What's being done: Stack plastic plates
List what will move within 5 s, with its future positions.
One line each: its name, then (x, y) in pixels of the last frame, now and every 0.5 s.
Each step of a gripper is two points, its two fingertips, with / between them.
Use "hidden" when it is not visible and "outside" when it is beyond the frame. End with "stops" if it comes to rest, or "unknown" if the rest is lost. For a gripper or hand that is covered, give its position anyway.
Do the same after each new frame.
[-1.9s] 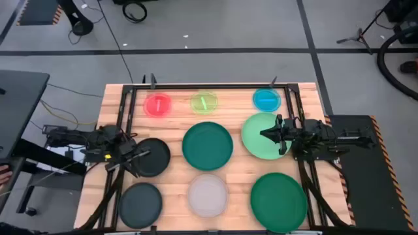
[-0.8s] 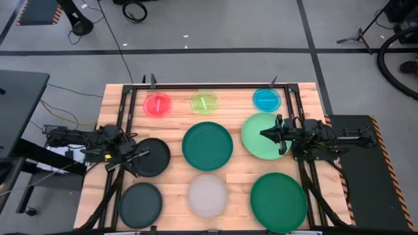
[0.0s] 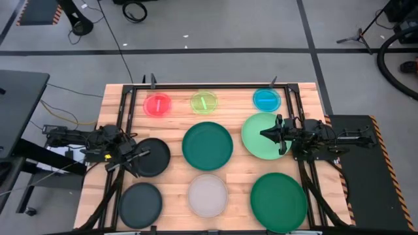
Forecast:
dark teal plate: (208, 146) (208, 146) (208, 146) (208, 146) (208, 146) (208, 146) (208, 146) (220, 142) (248, 132) (266, 128) (268, 133)
robot's right gripper: (260, 132)/(260, 131) (260, 132)/(260, 131) (260, 129)/(260, 128) (259, 137)/(259, 136) (237, 164)/(236, 162) (227, 174)/(224, 166) (228, 165)/(224, 159) (226, 163)/(225, 161) (237, 158)/(237, 157) (263, 150)/(263, 150) (259, 157)/(260, 153)

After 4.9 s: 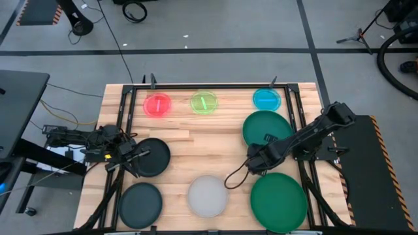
dark teal plate: (268, 133) (268, 133) (265, 140) (261, 150) (268, 170) (277, 194) (279, 197) (278, 195) (275, 189) (234, 165) (217, 149)
large green plate: (279, 202) (279, 202) (279, 202) (279, 202) (278, 202) (277, 201) (278, 199) (278, 196) (275, 190) (234, 166) (217, 150)
robot's right gripper: (260, 155)/(261, 153) (258, 156)/(262, 147) (259, 154)/(261, 150) (257, 167)/(258, 165) (273, 221)/(274, 220) (276, 227)/(276, 224) (275, 231)/(276, 220) (269, 226)/(271, 215) (268, 217)/(269, 213) (242, 192)/(242, 190) (216, 164)/(215, 162)

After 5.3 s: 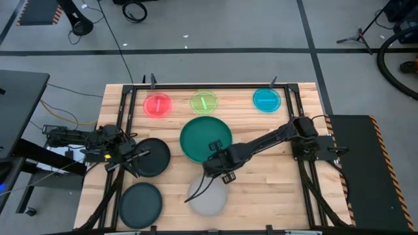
robot's left gripper: (139, 177)/(137, 178) (139, 177)/(137, 178) (139, 177)/(137, 178) (139, 177)/(137, 178) (139, 175)/(137, 176) (146, 156)/(145, 158) (165, 130)/(165, 132) (162, 152)/(162, 153) (155, 174)/(155, 174) (131, 180)/(133, 184) (128, 183)/(132, 192)
robot's right gripper: (217, 163)/(216, 161) (222, 168)/(218, 159) (231, 211)/(224, 205) (225, 205)/(220, 198) (231, 194)/(229, 184) (228, 179)/(229, 169) (224, 171)/(227, 162) (218, 171)/(221, 161) (217, 157)/(219, 149) (212, 124)/(214, 115) (210, 121)/(215, 112)

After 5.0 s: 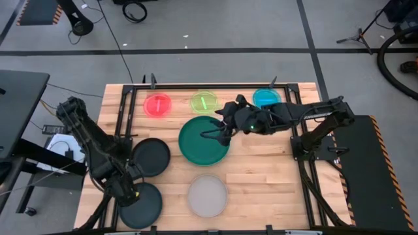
dark gray plate: (140, 206) (140, 206) (139, 199) (140, 202) (141, 206) (150, 193) (155, 165) (151, 153) (147, 153) (151, 153) (150, 157)
robot's left gripper: (128, 183)/(132, 192) (134, 188)/(138, 196) (127, 184)/(131, 192) (129, 182)/(133, 189) (131, 188)/(132, 192) (133, 191)/(134, 191) (145, 147)/(145, 147) (139, 137)/(140, 137) (143, 135)/(143, 136) stops
robot's right gripper: (210, 121)/(215, 112) (209, 130)/(215, 124) (212, 134)/(217, 126) (213, 142)/(218, 134) (214, 148)/(218, 140) (223, 147)/(226, 139) (228, 149)/(230, 140) (231, 157)/(233, 148) (230, 154)/(232, 144) (215, 162)/(217, 151) (213, 162)/(215, 151)

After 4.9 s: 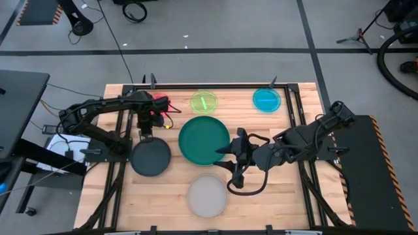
dark gray plate: (150, 157) (150, 157) (150, 157) (150, 157) (151, 155) (155, 151) (177, 142) (199, 132) (202, 134) (201, 137) (200, 141)
robot's left gripper: (145, 134)/(145, 137) (144, 142)/(146, 149) (153, 167)/(155, 174) (154, 176)/(157, 186) (151, 168)/(156, 177) (152, 168)/(153, 171) (172, 168)/(172, 169) (201, 147)/(201, 149) (202, 155)/(202, 157) (191, 145)/(193, 154) (176, 131)/(179, 139)
robot's right gripper: (213, 162)/(215, 152) (214, 162)/(216, 151) (213, 158)/(215, 147) (215, 165)/(217, 154) (218, 169)/(220, 158) (220, 172)/(221, 162) (227, 158)/(230, 149) (233, 169)/(237, 161) (229, 202)/(229, 193) (230, 207)/(225, 195) (223, 211)/(218, 201)

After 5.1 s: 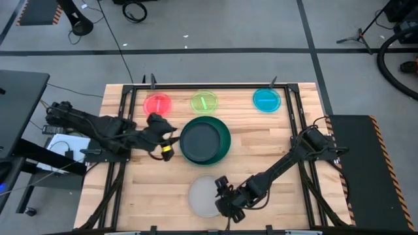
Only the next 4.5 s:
translucent white plate: (208, 196) (208, 196) (208, 196) (208, 196) (208, 196) (208, 196) (205, 188) (203, 180) (201, 158) (200, 133)
robot's left gripper: (177, 129)/(181, 137) (198, 130)/(201, 137) (212, 136)/(215, 143) (218, 135)/(221, 141) (207, 122)/(209, 130) (190, 147)/(188, 157) (172, 172)/(170, 183) (153, 179)/(151, 190) (144, 169)/(144, 178) (147, 162)/(148, 170)
robot's right gripper: (221, 208)/(216, 198) (219, 190)/(218, 177) (238, 173)/(240, 155) (233, 178)/(234, 162) (225, 207)/(219, 196) (228, 212)/(222, 204) (227, 207)/(224, 203) (223, 199)/(223, 199) (205, 168)/(205, 167) (204, 150)/(204, 150)

